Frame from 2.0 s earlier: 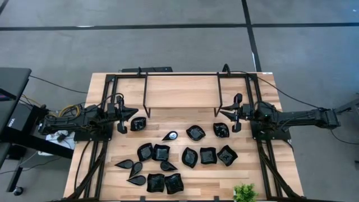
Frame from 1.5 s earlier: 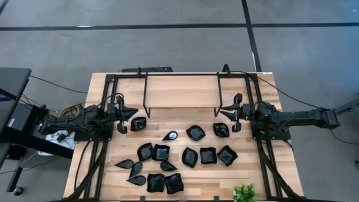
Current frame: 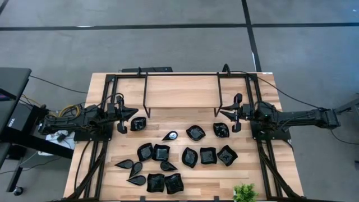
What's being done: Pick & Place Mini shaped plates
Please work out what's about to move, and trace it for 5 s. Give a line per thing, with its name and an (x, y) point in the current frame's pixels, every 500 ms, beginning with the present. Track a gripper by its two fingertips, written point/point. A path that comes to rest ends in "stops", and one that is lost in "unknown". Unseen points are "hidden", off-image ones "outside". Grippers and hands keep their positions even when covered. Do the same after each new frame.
black leaf-shaped plate: (139, 124) (139, 124) (139, 124) (139, 124) hidden (139, 124) (139, 124) (140, 124) (148, 123) (161, 112) (161, 87)
robot's left gripper: (138, 110)/(138, 110) (138, 110)/(138, 110) (138, 110)/(138, 110) (139, 108)/(139, 110) (152, 113)/(152, 116) (146, 127)/(147, 129) (140, 130)/(142, 133) (139, 130)/(141, 132) (151, 132)/(151, 132) (164, 118)/(164, 118) (162, 94)/(162, 94)
robot's right gripper: (219, 111)/(219, 108) (219, 111)/(219, 109) (219, 111)/(219, 109) (220, 102)/(220, 99) (209, 118)/(208, 112) stops

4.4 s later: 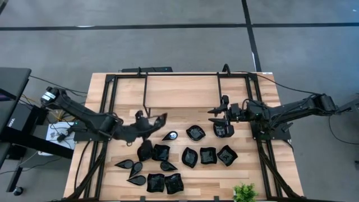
black leaf-shaped plate: (160, 121) (161, 89) (160, 88) (158, 89) stops
robot's left gripper: (161, 126)/(161, 126) (163, 96)/(163, 96) (160, 96)/(161, 96) (158, 94)/(159, 95) (171, 121)/(171, 124) (162, 157)/(162, 161) (147, 157)/(148, 161) (148, 157)/(149, 161) (149, 155)/(150, 159) (147, 154)/(148, 158) (149, 155)/(149, 155)

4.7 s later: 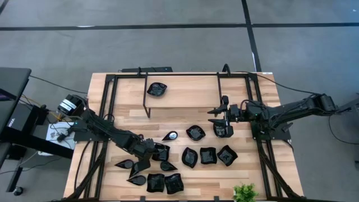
black leaf-shaped plate: hidden (149, 146) (155, 113) (158, 87) (156, 88) stops
black leaf-shaped plate: (196, 133) (196, 133) (196, 133) (196, 133) (196, 133) (196, 133) (196, 133) (196, 133) (193, 133) (188, 132) (181, 131)
robot's left gripper: (148, 155)/(148, 156) (150, 150)/(150, 151) (164, 125)/(164, 125) (156, 94)/(156, 94) (154, 96)/(155, 96) (165, 100)/(165, 103) (166, 131)/(165, 133) (166, 129)/(166, 131) (166, 127)/(166, 129) (166, 127)/(166, 129) (162, 135)/(162, 137)
robot's right gripper: (208, 120)/(207, 113) (208, 120)/(207, 113) (208, 120)/(207, 113) (208, 120)/(207, 113) (208, 120)/(207, 113) (208, 120)/(207, 114) (192, 137)/(191, 130) (195, 141)/(195, 136) (196, 142)/(197, 137) (194, 141)/(194, 140) (181, 133)/(181, 133)

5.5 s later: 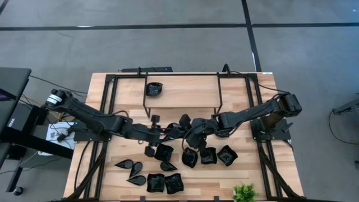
black leaf-shaped plate: (175, 131) (174, 131) (174, 131) (174, 124) (160, 97) (154, 88) (156, 89) stops
robot's left gripper: (170, 134)/(169, 139) (172, 135)/(172, 137) (172, 138)/(172, 139) (174, 130)/(174, 130) (160, 94)/(160, 94) (157, 95)/(157, 95) (156, 94)/(156, 96) (160, 93)/(160, 95) (161, 94)/(161, 98) (170, 121)/(170, 128) (166, 149)/(165, 155)
robot's right gripper: (179, 137)/(179, 137) (178, 137)/(178, 137) (178, 140)/(176, 137) (189, 138)/(187, 131) (206, 136)/(206, 129) (197, 143)/(196, 138) (196, 143)/(195, 137) (196, 142)/(195, 136) (196, 142)/(195, 136) (195, 142)/(195, 136) (193, 135)/(193, 130)

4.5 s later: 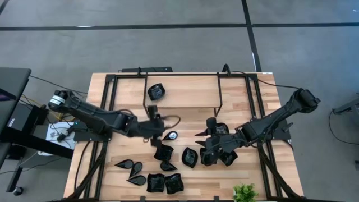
black square plate: (164, 153) (164, 153) (164, 153) (164, 152) (167, 146) (172, 124) (178, 102) (176, 95) (173, 91) stops
robot's left gripper: (170, 121)/(170, 128) (166, 149)/(165, 155) (166, 138)/(166, 144) stops
robot's right gripper: (195, 142)/(195, 136) (193, 135)/(193, 130) (180, 162)/(175, 155) (170, 164)/(166, 160) (169, 155)/(169, 155) (177, 154)/(177, 154) (179, 112)/(179, 112) (176, 98)/(176, 97) (176, 101)/(175, 98) (178, 95)/(178, 92) (176, 96)/(176, 94)

